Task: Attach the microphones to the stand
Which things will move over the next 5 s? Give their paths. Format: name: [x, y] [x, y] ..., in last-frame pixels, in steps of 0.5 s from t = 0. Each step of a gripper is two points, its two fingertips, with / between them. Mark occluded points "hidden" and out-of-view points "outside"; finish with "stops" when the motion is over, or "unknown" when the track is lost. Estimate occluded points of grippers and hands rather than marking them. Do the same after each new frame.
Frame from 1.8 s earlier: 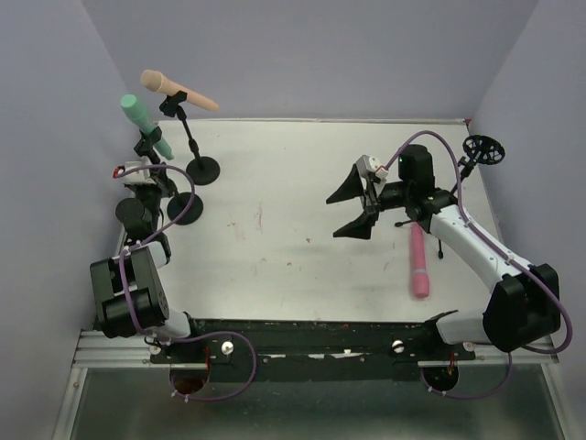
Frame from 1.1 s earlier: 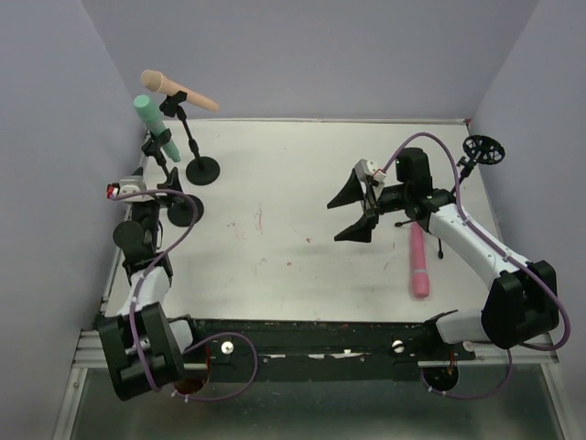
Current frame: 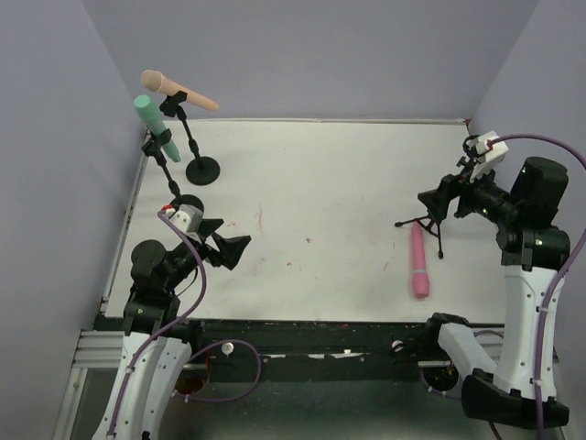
black tripod stand with ring mount: [451, 193] [451, 193] [451, 193] [445, 184] [439, 173] [359, 180] [324, 205] stops
robot's left gripper: [224, 219]/[250, 235] [222, 219]/[249, 237] [223, 219]/[249, 237] [225, 220]/[251, 237] [230, 221]/[254, 240] [231, 219]/[255, 241] [239, 220]/[260, 242] [254, 218]/[273, 246] [241, 227]/[263, 255] stops
robot's right gripper: [419, 193]/[448, 179] [448, 188]/[475, 191] [445, 183]/[461, 182] [447, 180]/[452, 178] [440, 165]/[443, 164] [331, 190]/[332, 186] [322, 214]/[324, 202] [365, 224]/[376, 192] [403, 228]/[431, 218] [405, 243]/[427, 239] [411, 243]/[422, 241]

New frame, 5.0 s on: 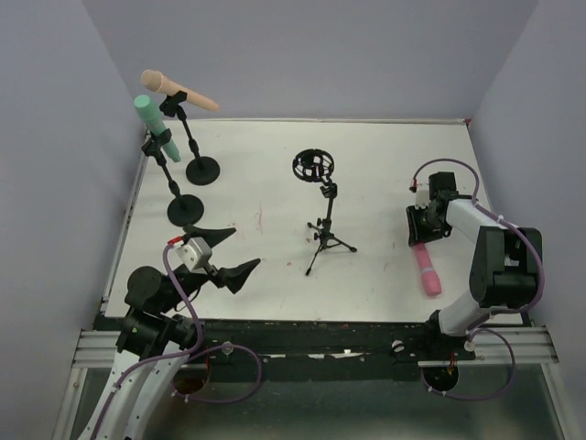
pink microphone: [425, 260] [421, 176] [412, 126] [408, 134] [408, 133] [392, 135] [325, 185] [289, 256] [293, 300] [305, 306] [310, 308]
robot's left gripper: [237, 230]/[260, 258] [259, 205]/[275, 234] [353, 142]/[370, 173] [395, 139]/[414, 160] [410, 133]/[426, 145] [410, 142]/[418, 147] [324, 165]/[330, 173] [294, 278]/[297, 283] [299, 308]/[302, 312] [312, 314]/[315, 316] [315, 314]/[318, 317]
robot's right gripper: [411, 243]/[422, 241] [417, 140]/[428, 138] [410, 98]/[415, 97] [407, 104]/[408, 103] [406, 105]/[408, 104] [405, 115]/[409, 106] [398, 165]/[404, 133] [375, 243]/[371, 204] [364, 284]/[349, 246] [349, 312]/[325, 280] [336, 299]/[327, 286]

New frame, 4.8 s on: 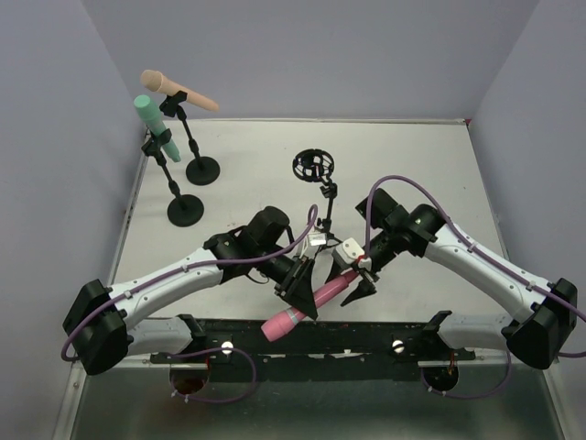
pink microphone: [309, 306] [312, 312] [311, 286] [299, 229] [287, 193] [286, 193] [285, 192] [284, 191] [277, 181] [246, 143] [281, 99]
robot's left gripper: [315, 313]/[318, 316] [311, 307]/[317, 313] [259, 251]/[272, 276] [230, 223]/[241, 240] [281, 200]/[289, 207] [285, 178]/[291, 179] [285, 177]/[289, 178] [285, 176]/[296, 180] [286, 177]/[292, 179] [249, 133]/[262, 138] [277, 78]/[295, 86]
robot's right gripper: [341, 305]/[326, 285] [339, 304]/[329, 291] [342, 286]/[335, 272] [334, 225]/[332, 212] [322, 207]/[320, 196] [320, 207]/[318, 197] [318, 207]/[316, 197] [317, 206]/[316, 197] [317, 206]/[315, 197] [351, 186]/[356, 160] [359, 213]/[372, 190]

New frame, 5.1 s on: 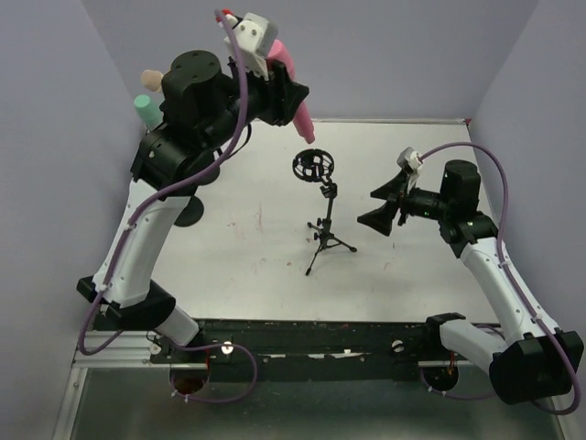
black tripod stand with ring mount: [324, 207] [324, 207] [324, 207] [324, 207] [324, 207] [324, 207] [324, 207] [324, 207] [326, 206] [339, 193] [392, 147]
pink microphone: [291, 90] [303, 102] [310, 111] [311, 117] [312, 136] [313, 164] [313, 170] [313, 170] [316, 167] [332, 153] [396, 106]
robot's left gripper: [287, 79]/[304, 88] [298, 88]/[314, 97] [306, 98]/[322, 107] [310, 106]/[324, 114] [310, 119]/[324, 126] [310, 146]/[322, 152] [297, 137]/[322, 150] [238, 182]/[268, 198] [228, 212]/[256, 223] [227, 217]/[254, 226] [226, 219]/[253, 229]
robot's right gripper: [359, 217]/[371, 194] [364, 222]/[375, 200] [364, 224]/[374, 202] [364, 225]/[374, 203] [365, 225]/[374, 203] [366, 226]/[374, 204] [367, 234]/[370, 209] [336, 220]/[339, 194] [323, 209]/[327, 196] [327, 197]/[327, 194] [399, 132]/[401, 130]

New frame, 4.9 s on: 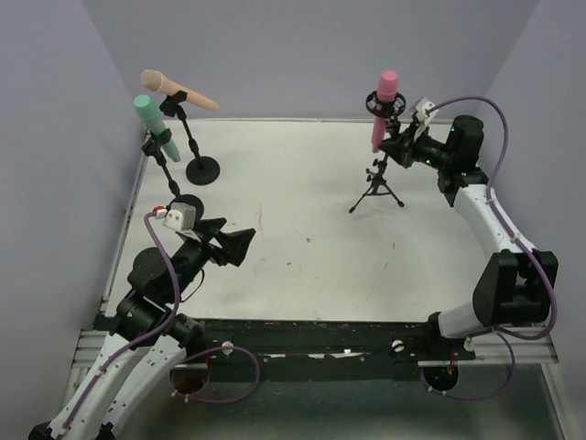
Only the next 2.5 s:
black tripod stand with ring mount: [382, 151] [432, 128] [434, 132] [437, 140] stops
pink microphone: [384, 110] [446, 88] [451, 92] [464, 104] stops
robot's right gripper: [379, 145]/[381, 142] [430, 118]/[433, 117] [427, 122]/[433, 119] [426, 129]/[440, 120] [429, 148]/[449, 137] [435, 172]/[466, 164]

